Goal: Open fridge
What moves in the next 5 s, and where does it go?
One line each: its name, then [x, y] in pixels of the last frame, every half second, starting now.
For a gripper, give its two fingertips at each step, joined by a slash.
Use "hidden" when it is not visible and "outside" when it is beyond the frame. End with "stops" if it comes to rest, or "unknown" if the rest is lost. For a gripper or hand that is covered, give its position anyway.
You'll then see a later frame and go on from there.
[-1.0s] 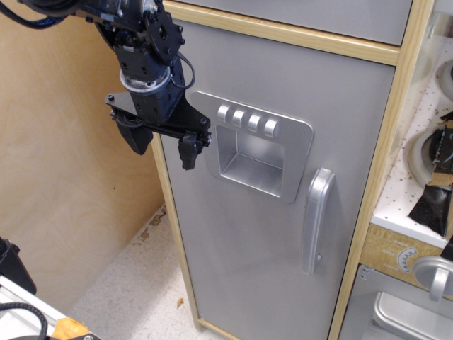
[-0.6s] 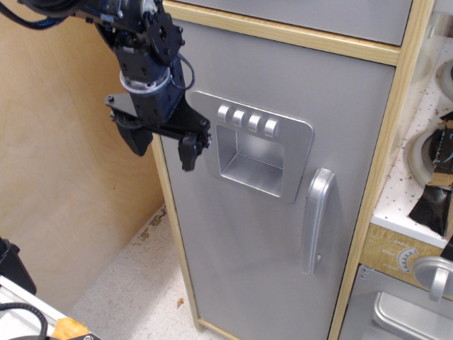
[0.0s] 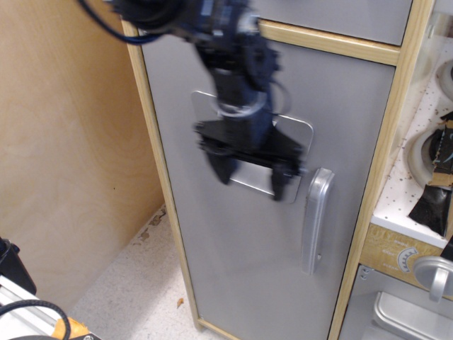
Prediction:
silver fridge door: [264, 181] [264, 181] [264, 181] [264, 181] [260, 186] [249, 198] [236, 207] [236, 207] [238, 206] [238, 206] [233, 208]
black robot gripper: [226, 183]/[277, 200] [278, 204]/[331, 219] [285, 205]/[331, 218] [292, 205]/[331, 218] [290, 219]/[315, 227] [262, 251]/[293, 260] [262, 293]/[316, 304] [315, 319]/[393, 332] [398, 281]/[452, 302] [348, 222]/[408, 248] [301, 225]/[352, 249]

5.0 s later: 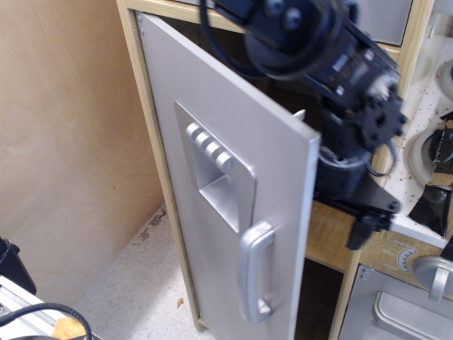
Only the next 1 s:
silver fridge door: [233, 208] [215, 210] [197, 212]
black robot gripper: [301, 225]/[352, 249] [256, 201]/[305, 222] [211, 176]/[257, 196]

